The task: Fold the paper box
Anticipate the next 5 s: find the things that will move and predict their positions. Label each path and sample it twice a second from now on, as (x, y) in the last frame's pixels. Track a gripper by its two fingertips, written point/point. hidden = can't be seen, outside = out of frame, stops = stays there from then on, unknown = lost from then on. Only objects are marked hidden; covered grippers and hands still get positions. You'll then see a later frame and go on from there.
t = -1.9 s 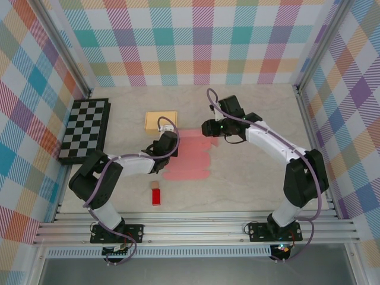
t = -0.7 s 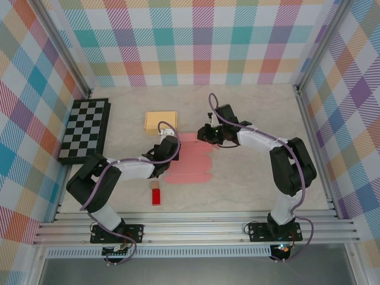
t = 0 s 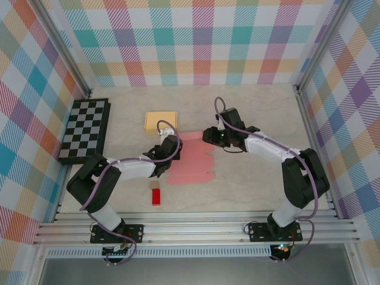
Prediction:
robot's right gripper: (204, 137)/(211, 139) (214, 142)/(218, 144) (218, 147)/(220, 148) (210, 143)/(211, 144) (201, 145)/(202, 146) (197, 142)/(199, 142) (198, 142)/(199, 143) (205, 140)/(209, 142) (221, 127)/(229, 123) (225, 140)/(227, 132) (219, 146)/(219, 137)

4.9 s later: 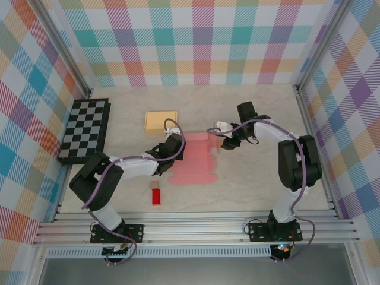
pink paper box: (193, 158) (193, 158) (192, 158) (193, 157) (196, 156) (193, 158) (196, 158) (200, 154) stops
robot's right gripper: (220, 145)/(221, 136) (214, 145)/(215, 137) (210, 146)/(211, 139) (205, 142)/(208, 136) (199, 138)/(204, 134) (198, 145)/(203, 138) (198, 142)/(204, 136) (205, 135)/(206, 135) (204, 135)/(208, 132) (207, 134)/(208, 134) (207, 135)/(213, 133)

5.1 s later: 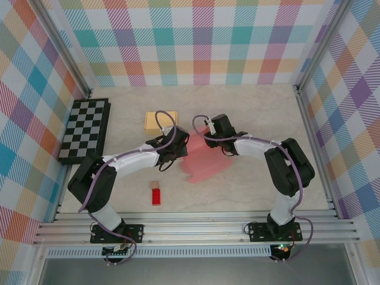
pink paper box: (202, 154) (202, 159) (203, 158) (202, 157) (203, 157) (204, 157) (205, 156) (204, 156) (196, 156) (194, 153) (193, 150)
robot's left gripper: (179, 149)/(179, 149) (178, 150)/(179, 150) (179, 150)/(180, 150) (179, 150)/(179, 150) (179, 150)/(180, 150) (183, 148)/(184, 148) (182, 149)/(183, 149) (181, 148)/(182, 148) (174, 146)/(175, 146) (170, 144)/(171, 144) (168, 144)/(169, 144)
robot's right gripper: (207, 137)/(212, 135) (210, 144)/(212, 143) (211, 144)/(216, 142) (205, 138)/(211, 135) (209, 133)/(210, 133) (214, 131)/(215, 131) (209, 138)/(216, 136) (212, 133)/(221, 130) (220, 131)/(229, 130) (218, 155)/(225, 156) (211, 159)/(218, 162)

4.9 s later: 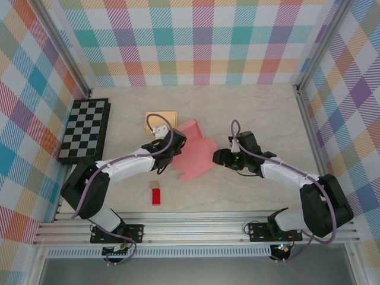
pink paper box: (194, 150) (191, 149) (199, 143) (205, 140) (205, 151) (203, 154) (200, 157) (198, 161) stops
robot's left gripper: (168, 144)/(169, 144) (167, 146)/(168, 145) (164, 150)/(171, 145) (161, 145)/(174, 139) (177, 158)/(189, 155) (181, 149)/(181, 149) (180, 146)/(181, 146) (181, 146)/(182, 146) (178, 147)/(185, 150) (166, 160)/(175, 163) (178, 149)/(183, 151)
robot's right gripper: (213, 158)/(221, 161) (206, 160)/(209, 161) (207, 156)/(207, 156) (218, 147)/(219, 147) (221, 162)/(221, 162) (217, 165)/(218, 166) (221, 155)/(231, 157) (211, 140)/(221, 141) (212, 141)/(218, 142) stops

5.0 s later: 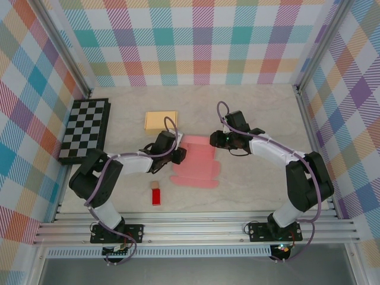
pink paper box: (196, 162) (194, 160) (192, 157) (192, 150) (191, 149) (191, 149) (190, 149) (188, 148) (188, 147) (189, 147) (192, 147)
robot's left gripper: (178, 149)/(183, 151) (182, 148)/(184, 149) (181, 143)/(184, 144) (178, 141)/(179, 141) (175, 139)/(176, 139) (176, 140)/(177, 140) (171, 139)/(179, 141) (175, 136)/(175, 136) (165, 140)/(176, 141) (158, 135)/(170, 135) (159, 160)/(172, 158)
robot's right gripper: (212, 141)/(218, 142) (211, 141)/(217, 142) (210, 140)/(215, 141) (209, 140)/(214, 141) (211, 144)/(217, 146) (204, 127)/(211, 128) (204, 131)/(210, 132) (204, 131)/(210, 132) (205, 132)/(211, 133) (207, 131)/(213, 132) (209, 130)/(216, 131)

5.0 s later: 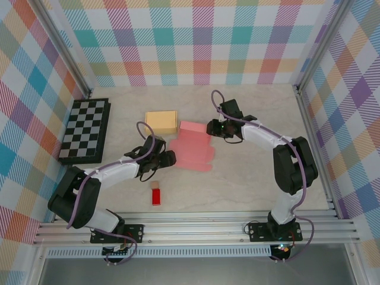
pink paper box: (192, 147) (194, 145) (192, 146) (190, 146) (189, 150) (190, 156) (190, 157) (191, 158) (194, 159) (196, 160) (194, 156)
robot's left gripper: (159, 160)/(172, 158) (168, 165)/(179, 160) (181, 154)/(181, 154) (172, 141)/(172, 141) (171, 143)/(171, 143) (175, 148)/(175, 148) (176, 149)/(176, 149) (175, 150)/(175, 150) (177, 148)/(177, 148) (178, 148)/(179, 149) (144, 142)/(157, 143)
robot's right gripper: (209, 130)/(216, 131) (211, 129)/(217, 131) (214, 129)/(221, 131) (224, 111)/(234, 110) (199, 134)/(199, 121) (190, 139)/(188, 131) (190, 141)/(188, 134) (190, 144)/(189, 137) (193, 145)/(192, 139) (193, 141)/(193, 140) (208, 138)/(208, 137)

